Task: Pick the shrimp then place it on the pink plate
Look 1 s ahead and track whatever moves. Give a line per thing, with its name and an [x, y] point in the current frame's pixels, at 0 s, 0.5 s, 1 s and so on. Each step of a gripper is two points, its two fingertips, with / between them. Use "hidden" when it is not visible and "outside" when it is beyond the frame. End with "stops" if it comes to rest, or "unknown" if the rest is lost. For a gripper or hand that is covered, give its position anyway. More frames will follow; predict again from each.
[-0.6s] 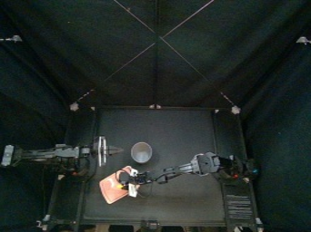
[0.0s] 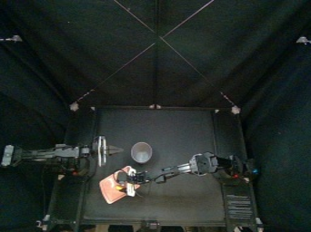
right gripper: [120, 191]/[121, 182] [123, 187]/[124, 177] [140, 182]/[139, 171]

